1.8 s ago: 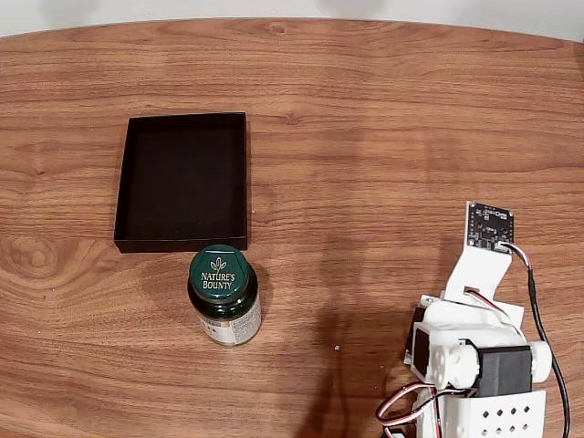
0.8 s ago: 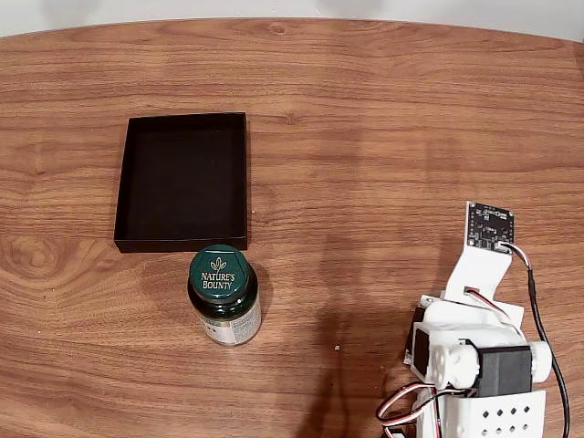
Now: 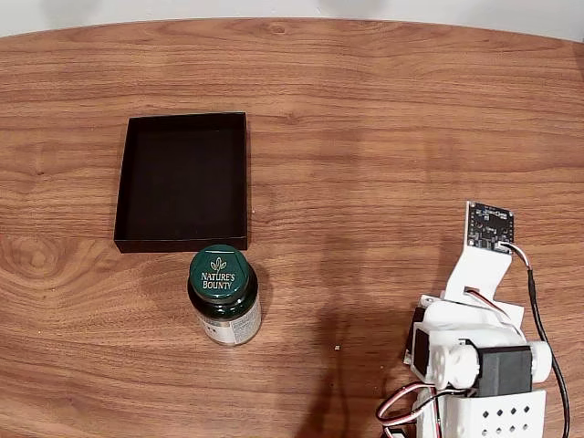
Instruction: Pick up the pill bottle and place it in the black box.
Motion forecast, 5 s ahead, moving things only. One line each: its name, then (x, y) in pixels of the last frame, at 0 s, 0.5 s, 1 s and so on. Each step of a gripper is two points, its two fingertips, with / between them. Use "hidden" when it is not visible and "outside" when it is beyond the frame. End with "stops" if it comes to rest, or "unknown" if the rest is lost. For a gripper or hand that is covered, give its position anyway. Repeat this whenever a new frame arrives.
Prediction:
gripper: (456, 213)/(456, 213) (459, 220)/(458, 226) (456, 224)/(453, 233) (389, 205)/(385, 221) (300, 208)/(301, 223) (258, 238)/(263, 251) (233, 244)/(240, 257) (218, 217)/(229, 243) (219, 219)/(233, 256) (225, 230)/(248, 285) (223, 208)/(238, 266)

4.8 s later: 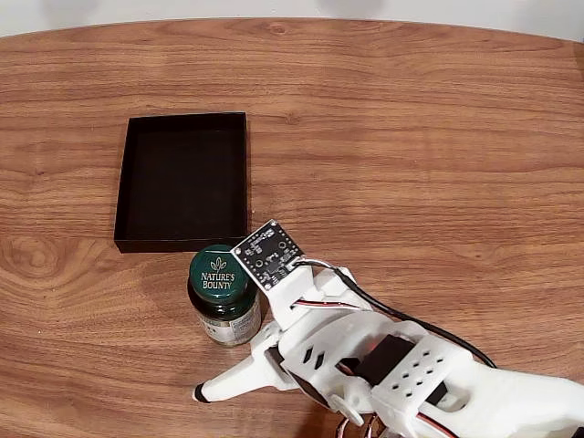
green pill bottle: (224, 296) (224, 296) (224, 296) (224, 296) (224, 296) (224, 296) (224, 296) (224, 294) (223, 290) (221, 285) (214, 276)
gripper: (225, 220)/(247, 276) (223, 204)/(235, 261) (222, 196)/(229, 254) (220, 188)/(223, 244) (219, 183)/(231, 229) (227, 178)/(233, 227) (223, 181)/(227, 226) (212, 192)/(217, 233) (207, 187)/(213, 223) (205, 179)/(211, 208) (204, 176)/(208, 197)

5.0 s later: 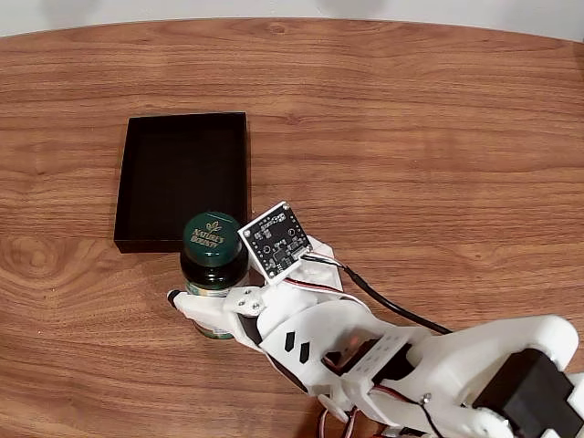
green pill bottle: (214, 276) (212, 273) (218, 247) (222, 187) (234, 154) (242, 124) (220, 130) (197, 136) (190, 138) (183, 141) (178, 142)
gripper: (204, 176)/(208, 197) (203, 176)/(207, 194) (220, 148)/(220, 167) (240, 87)/(236, 106) (255, 63)/(251, 82) (272, 34)/(270, 52) (253, 47)/(251, 62) (222, 63)/(220, 77) (207, 76)/(204, 89) (205, 77)/(202, 90) (208, 87)/(204, 108)

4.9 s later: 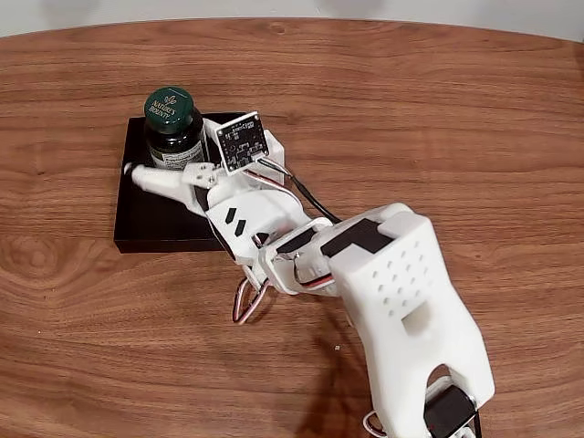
gripper: (206, 81)/(202, 99) (213, 100)/(211, 124) (243, 98)/(237, 127) (280, 90)/(272, 120) (284, 102)/(282, 124) (298, 112)/(298, 124) (319, 127)/(319, 128) (332, 129)/(332, 129) (351, 162)/(351, 162) (375, 200)/(375, 200) (392, 217)/(392, 217)

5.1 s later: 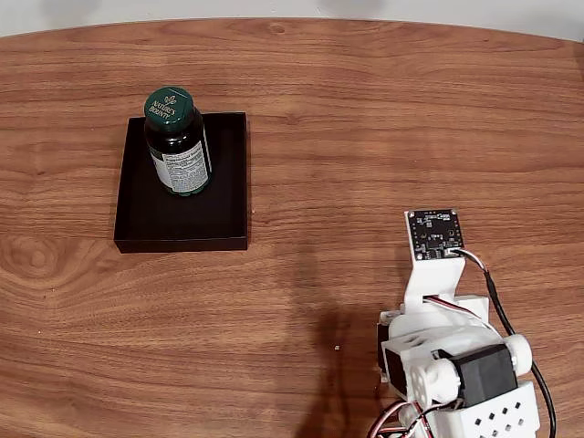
gripper: (394, 218)/(394, 218) (409, 215)/(409, 215) stops

